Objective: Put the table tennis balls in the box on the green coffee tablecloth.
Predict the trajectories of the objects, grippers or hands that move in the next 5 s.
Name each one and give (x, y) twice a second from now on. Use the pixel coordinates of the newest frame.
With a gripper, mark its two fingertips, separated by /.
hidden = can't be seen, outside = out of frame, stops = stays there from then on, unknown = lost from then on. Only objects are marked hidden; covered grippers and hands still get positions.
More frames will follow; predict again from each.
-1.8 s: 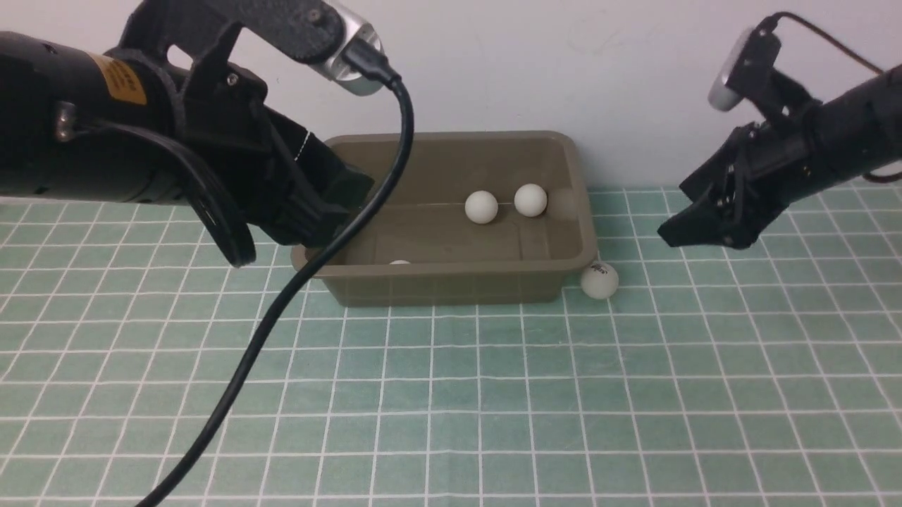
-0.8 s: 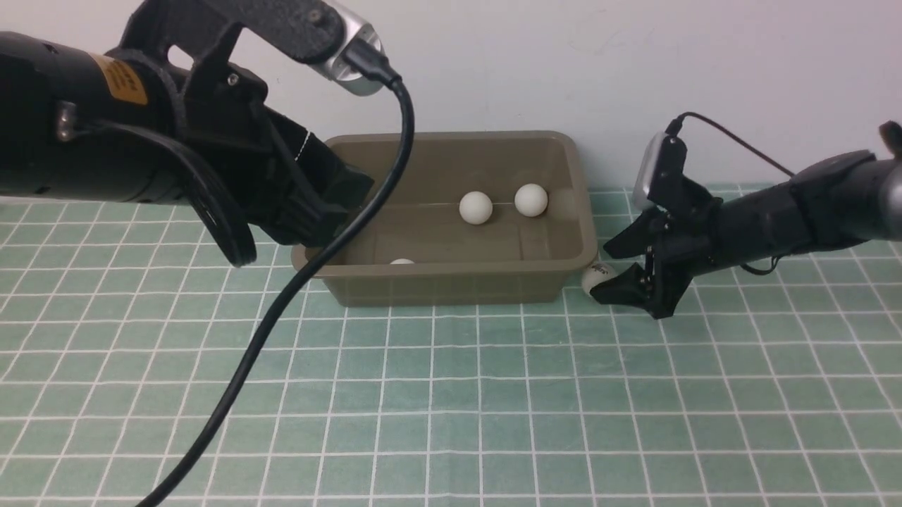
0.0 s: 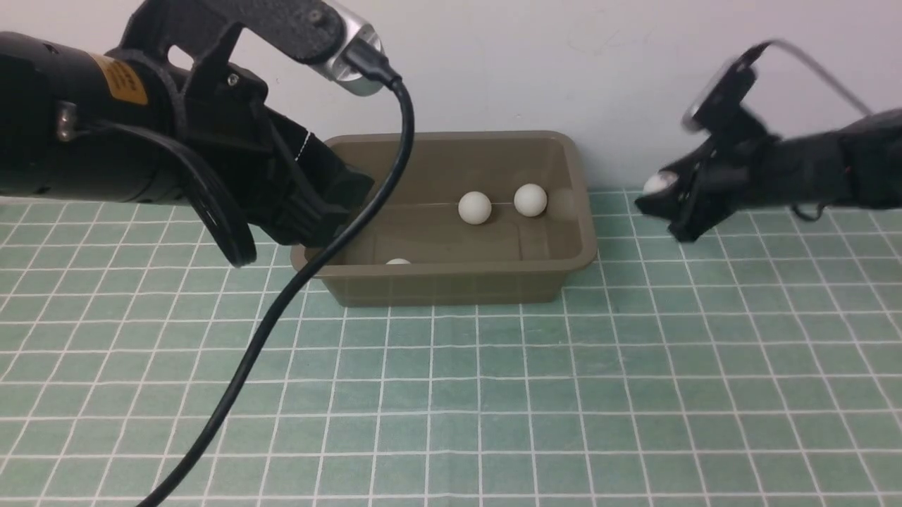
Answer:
white table tennis ball with logo: (660, 189) (587, 193) (528, 197) hidden hidden hidden hidden hidden hidden hidden hidden
robot's left gripper: (308, 149)/(360, 188) (308, 149)/(360, 188) (308, 149)/(360, 188) (308, 149)/(360, 188) (312, 137)/(365, 175) (322, 139)/(376, 174) (327, 140)/(381, 175) stops
robot's right gripper: (637, 217)/(655, 192) (517, 193)/(533, 170) (507, 200)/(535, 178) outside outside (787, 57)/(817, 31) outside outside outside (898, 401)/outside outside

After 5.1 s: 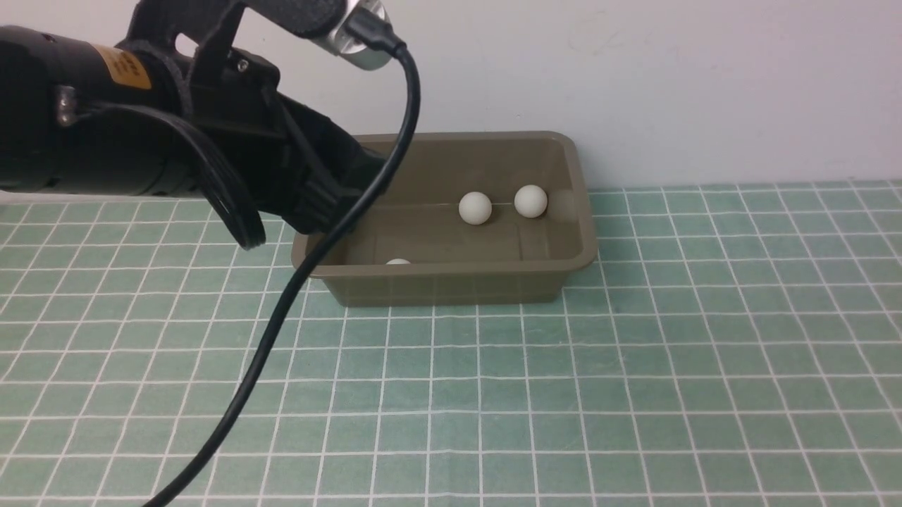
robot's left gripper: (333, 139)/(386, 175) (345, 131)/(400, 162) (305, 113)/(361, 150) outside/(77, 272) outside/(77, 465) (28, 500)/outside outside stops
robot's right gripper: outside outside outside outside outside outside outside outside (900, 325)/outside (886, 345)/outside (893, 348)/outside

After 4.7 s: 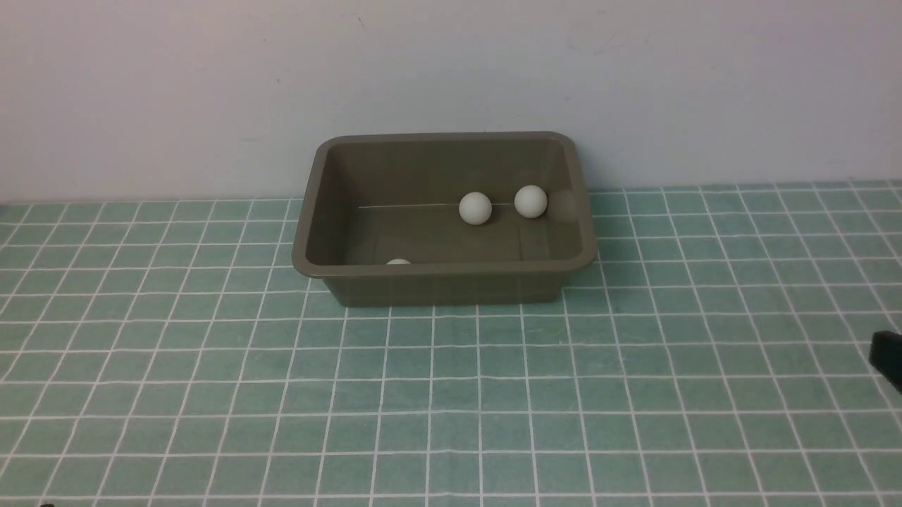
robot's right gripper: (882, 351)/outside outside outside outside outside stops

